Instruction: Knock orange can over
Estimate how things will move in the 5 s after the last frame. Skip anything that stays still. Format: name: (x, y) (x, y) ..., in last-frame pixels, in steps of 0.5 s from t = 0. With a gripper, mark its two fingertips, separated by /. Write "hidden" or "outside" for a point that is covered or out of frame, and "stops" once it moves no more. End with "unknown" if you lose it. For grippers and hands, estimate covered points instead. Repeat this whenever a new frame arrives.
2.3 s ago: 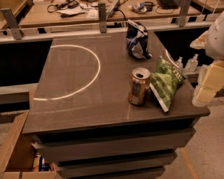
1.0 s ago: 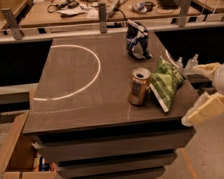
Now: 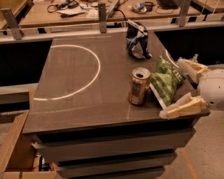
orange soda can: (139, 87) (139, 87) (139, 87) (136, 87) (133, 87) (124, 89) (117, 85) (109, 71) (103, 64) (103, 69) (104, 71)
robot gripper: (179, 60)/(161, 115) (174, 64)/(154, 117) (163, 71)/(139, 120) (153, 73)/(128, 120) (146, 72)/(118, 116) (129, 74)/(113, 101) (118, 71)/(108, 92) (108, 59)/(105, 83) (100, 52)/(103, 78) (98, 57)/(106, 82) (96, 60)/(107, 84)

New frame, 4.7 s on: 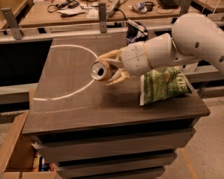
orange soda can: (104, 71) (104, 72) (104, 73) (104, 75) (100, 79) (99, 81) (99, 83) (97, 86) (97, 95) (104, 97) (107, 97)
robot gripper: (97, 59)/(107, 84) (96, 61)/(108, 84) (95, 63)/(109, 85) (94, 66)/(109, 87) (90, 71)/(106, 90) (88, 75)/(105, 93) (87, 77)/(105, 94) (84, 76)/(109, 97) (77, 68)/(120, 103) (77, 65)/(121, 103) (82, 63)/(123, 104)

